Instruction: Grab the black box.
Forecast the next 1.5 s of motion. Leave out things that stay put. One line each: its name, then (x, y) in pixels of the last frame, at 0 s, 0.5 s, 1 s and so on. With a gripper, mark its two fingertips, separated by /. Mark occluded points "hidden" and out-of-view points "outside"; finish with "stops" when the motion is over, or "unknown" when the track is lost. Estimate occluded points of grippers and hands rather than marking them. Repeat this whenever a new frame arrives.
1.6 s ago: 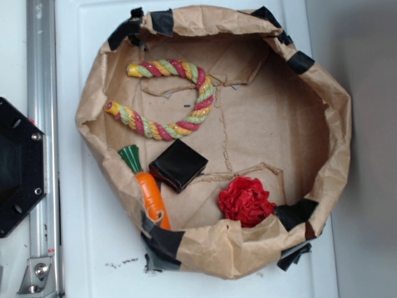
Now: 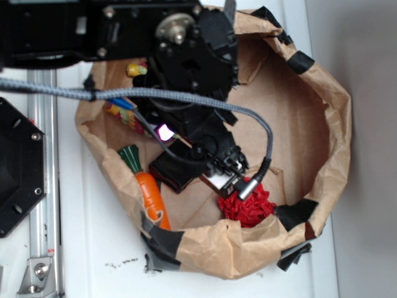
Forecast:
red crumpled paper ball: (246, 202) (248, 203) (256, 210) (258, 210)
orange toy carrot: (148, 191) (149, 192) (156, 199) (151, 197)
black robot gripper: (155, 129)/(218, 102) (151, 159)/(207, 136) (163, 169)/(220, 147) (151, 173)/(186, 158)

